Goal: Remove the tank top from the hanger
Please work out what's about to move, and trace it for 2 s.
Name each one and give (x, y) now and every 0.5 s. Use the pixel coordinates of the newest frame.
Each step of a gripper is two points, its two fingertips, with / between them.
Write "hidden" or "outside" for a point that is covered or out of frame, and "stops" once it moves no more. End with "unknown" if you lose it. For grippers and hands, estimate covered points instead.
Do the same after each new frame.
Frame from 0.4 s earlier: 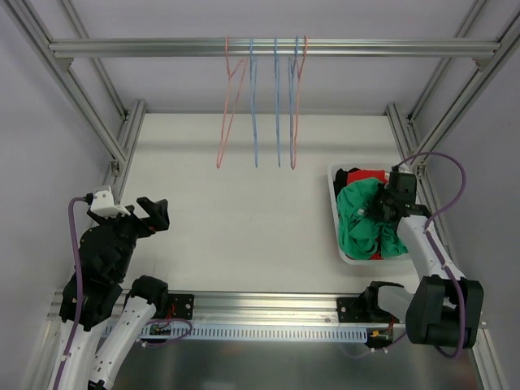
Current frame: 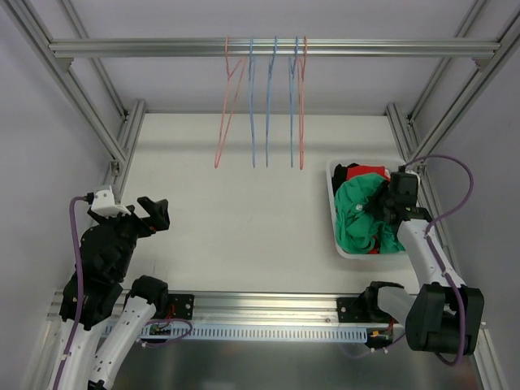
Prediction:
robot's left gripper: (134, 205)/(165, 199) (134, 204)/(165, 197) (134, 198)/(166, 191) (120, 220)/(155, 216) (126, 228)/(160, 226)
robot's right gripper: (366, 204)/(372, 208) (374, 181)/(402, 195) (390, 198)/(427, 204) (400, 251)/(440, 253) (399, 256)/(439, 259)

